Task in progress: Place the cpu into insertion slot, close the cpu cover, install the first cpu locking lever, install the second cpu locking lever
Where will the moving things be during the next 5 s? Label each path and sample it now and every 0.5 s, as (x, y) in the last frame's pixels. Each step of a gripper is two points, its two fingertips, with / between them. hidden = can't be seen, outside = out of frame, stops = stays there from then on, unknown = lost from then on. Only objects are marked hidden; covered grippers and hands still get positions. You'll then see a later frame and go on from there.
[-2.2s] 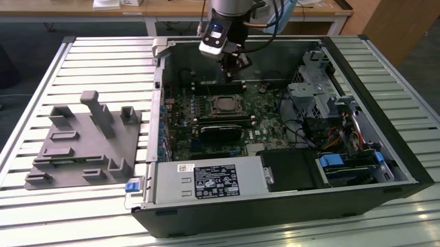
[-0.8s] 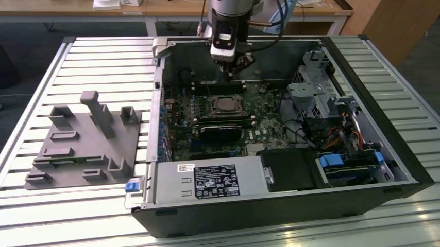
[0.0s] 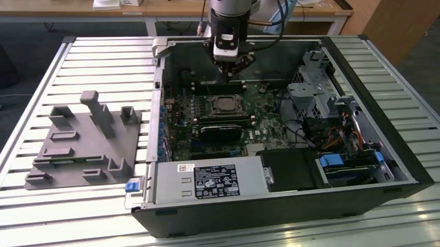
gripper: (226, 86)/(226, 86) (226, 86)/(225, 85) (226, 85)/(225, 85) (225, 86)/(225, 85) (225, 86)/(225, 86) (223, 86)/(223, 86) (222, 86)/(222, 86) (222, 86)/(222, 86) (222, 86)/(221, 86) (221, 87)/(220, 87) (216, 87)/(215, 87)

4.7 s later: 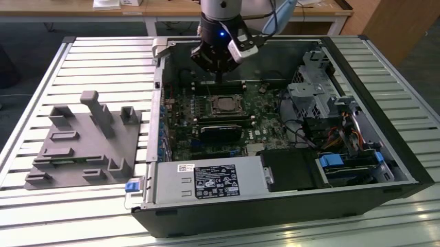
gripper: (219, 87)/(218, 87) (213, 87)/(213, 87) (208, 88)/(208, 88) (206, 88)/(206, 88) (206, 89)/(206, 89) (206, 89)/(205, 89) (204, 89)/(203, 89) (202, 89)/(202, 89) (202, 88)/(202, 88) stops

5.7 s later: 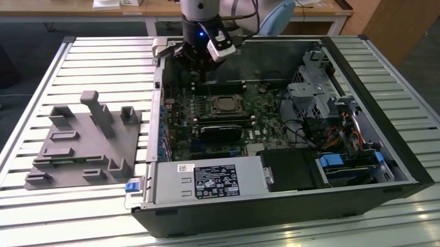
metal cpu locking lever: (209, 90) (211, 89) (218, 90) (221, 90) stops
gripper: (203, 85)/(203, 85) (207, 85)/(206, 85) (212, 85)/(211, 85) (215, 84)/(215, 84) (215, 83)/(215, 83) (217, 85)/(217, 85) (219, 86)/(219, 86) (220, 87)/(220, 87) (223, 88)/(222, 88) stops

